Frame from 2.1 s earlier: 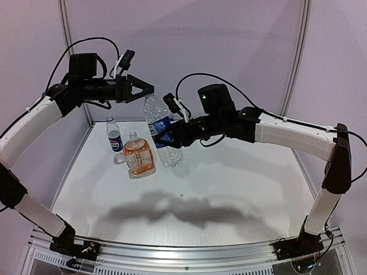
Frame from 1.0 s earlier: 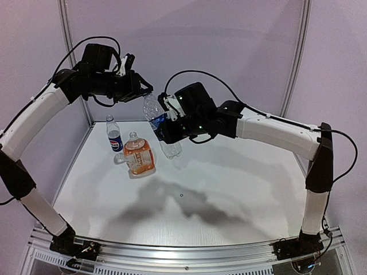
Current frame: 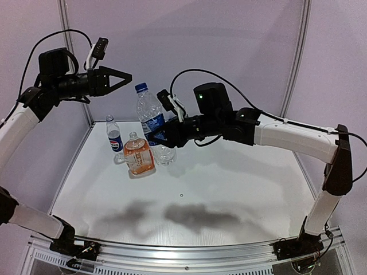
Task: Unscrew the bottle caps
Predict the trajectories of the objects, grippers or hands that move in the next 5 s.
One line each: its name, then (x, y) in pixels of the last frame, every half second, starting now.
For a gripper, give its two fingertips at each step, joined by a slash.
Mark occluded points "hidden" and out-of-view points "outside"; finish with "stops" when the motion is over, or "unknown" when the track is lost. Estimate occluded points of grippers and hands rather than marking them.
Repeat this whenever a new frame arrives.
clear water bottle with blue label: (155, 128) (153, 129) (152, 130) (152, 130) (153, 126) (153, 124) (153, 124) (154, 122) (154, 118) (154, 115) (149, 118)
blue bottle cap: (141, 87) (139, 88) (136, 89) (137, 90) (137, 86) (138, 83) (138, 82) (138, 82) (139, 82) (138, 82) (135, 82)
left gripper: (132, 77)/(129, 80) (136, 79)/(134, 81) (140, 82)/(138, 82) (142, 82)/(140, 83) (147, 83)/(145, 83) (144, 80)/(142, 81) (143, 79)/(141, 80) (144, 79)/(141, 79) (145, 80)/(140, 79) (139, 81)/(129, 79) (126, 78)/(115, 78)
right gripper: (147, 136)/(155, 124) (146, 138)/(154, 126) (145, 140)/(152, 127) (145, 140)/(153, 127) (146, 134)/(154, 122) (146, 132)/(154, 120) (146, 132)/(154, 120) (147, 130)/(156, 119) (148, 124)/(159, 115) (148, 121)/(160, 114) (143, 126)/(154, 116)

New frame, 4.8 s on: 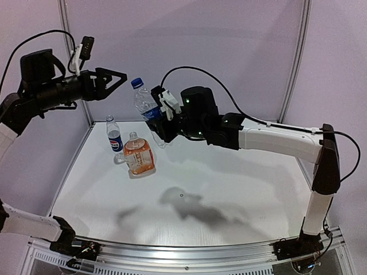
clear water bottle with blue label: (152, 116) (143, 124) (140, 127) (138, 127) (137, 130) (137, 129) (141, 121) (149, 118) (151, 122) (148, 124) (139, 131)
blue bottle cap: (137, 82) (130, 81) (126, 82) (123, 82) (122, 86) (122, 85) (127, 83) (135, 82) (136, 89) (132, 89) (124, 91)
left gripper: (127, 77)/(112, 78) (123, 78)/(121, 78) (126, 81)/(126, 77) (130, 84)/(130, 80) (130, 83)/(130, 80) (131, 84)/(130, 81) (136, 80)/(133, 79) (144, 78)/(135, 76) (141, 81)/(124, 80) (125, 85)/(113, 83) (127, 84)/(123, 80)
right gripper: (146, 123)/(158, 114) (137, 133)/(145, 121) (133, 135)/(140, 123) (130, 135)/(138, 123) (130, 139)/(138, 126) (131, 137)/(139, 125) (135, 129)/(145, 119) (143, 124)/(155, 116) (147, 129)/(158, 120) (143, 132)/(153, 122) (134, 140)/(143, 127)

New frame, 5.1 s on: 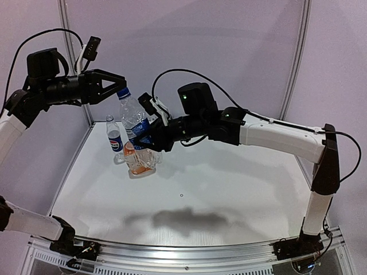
clear water bottle with blue label: (138, 132) (138, 132) (140, 128) (144, 119) (147, 120) (147, 131) (142, 136) (140, 137) (140, 137) (142, 131) (146, 113)
blue bottle cap: (123, 92) (123, 91) (126, 88) (130, 83) (132, 86) (131, 97) (128, 97) (127, 96) (127, 96) (128, 92) (127, 79)
left gripper: (127, 84)/(124, 79) (132, 87)/(131, 84) (136, 84)/(133, 82) (139, 80)/(134, 78) (136, 82)/(130, 79) (119, 83)/(112, 77) (122, 90)/(119, 83) (129, 94)/(127, 87) (133, 95)/(131, 90) (134, 90)/(131, 87) (134, 76)/(128, 74)
right gripper: (133, 141)/(141, 128) (132, 141)/(140, 128) (134, 136)/(143, 124) (139, 126)/(149, 116) (141, 127)/(153, 118) (141, 139)/(151, 128) (137, 145)/(145, 132) (135, 146)/(142, 133) (135, 146)/(142, 133) (137, 139)/(146, 127) (141, 119)/(152, 110)

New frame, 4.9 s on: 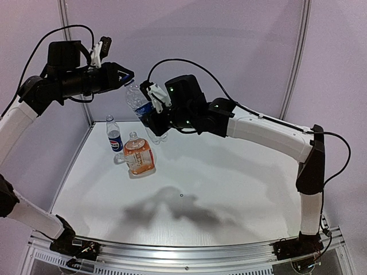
clear water bottle with blue label: (145, 112) (146, 117) (144, 122) (142, 127) (142, 129) (143, 129) (148, 124) (157, 122) (172, 121) (195, 114) (210, 114)
blue bottle cap: (127, 78) (129, 82) (130, 84) (131, 87) (130, 87) (132, 87) (136, 84) (137, 79) (140, 94) (149, 128) (161, 161)
left gripper: (134, 75)/(128, 74) (132, 80)/(127, 77) (128, 84)/(126, 78) (124, 88)/(124, 80) (128, 88)/(130, 81) (134, 87)/(135, 82) (140, 83)/(138, 81) (144, 78)/(139, 77) (149, 94)/(142, 91) (157, 129)/(151, 126) (168, 163)/(162, 160)
right gripper: (140, 119)/(151, 110) (141, 124)/(151, 114) (138, 131)/(148, 119) (136, 137)/(144, 124) (135, 138)/(143, 126) (136, 138)/(144, 125) (141, 132)/(150, 121) (151, 129)/(162, 120) (168, 128)/(180, 121) (191, 122)/(204, 117) (206, 122)/(220, 118)

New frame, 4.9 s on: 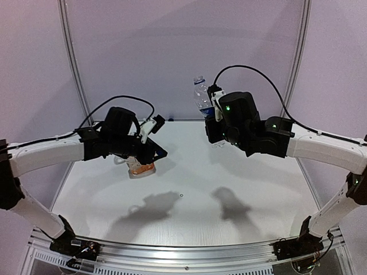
clear water bottle with blue label: (208, 113) (212, 116) (211, 116) (209, 116) (191, 116) (171, 117) (166, 118) (165, 119) (155, 122) (122, 138) (103, 162)
blue bottle cap: (159, 154) (165, 178) (166, 183) stops
left gripper: (167, 155)/(161, 151) (169, 181)/(164, 177) (169, 180)/(161, 175) (167, 157)/(153, 145) (152, 119)/(138, 105) (144, 91)/(136, 81) (152, 88)/(147, 80) (157, 87)/(154, 81) (151, 93)/(148, 88) (117, 114)/(112, 110) (99, 139)/(93, 136)
right gripper: (205, 121)/(218, 117) (208, 124)/(222, 120) (208, 124)/(221, 120) (205, 123)/(219, 119) (185, 124)/(199, 117) (163, 126)/(175, 115) (158, 127)/(170, 116) (157, 128)/(168, 117) (157, 131)/(171, 121) (165, 135)/(185, 125) (171, 135)/(195, 124)

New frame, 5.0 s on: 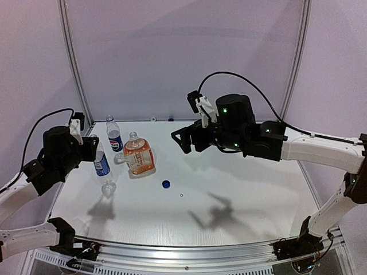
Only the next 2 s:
left gripper: (98, 140)/(92, 138) (102, 142)/(94, 140) (102, 142)/(84, 141) (78, 103)/(53, 107) (68, 67)/(39, 73)
right gripper: (171, 135)/(195, 124) (174, 134)/(198, 124) (175, 133)/(198, 124) (170, 86)/(192, 82) (189, 54)/(211, 54)

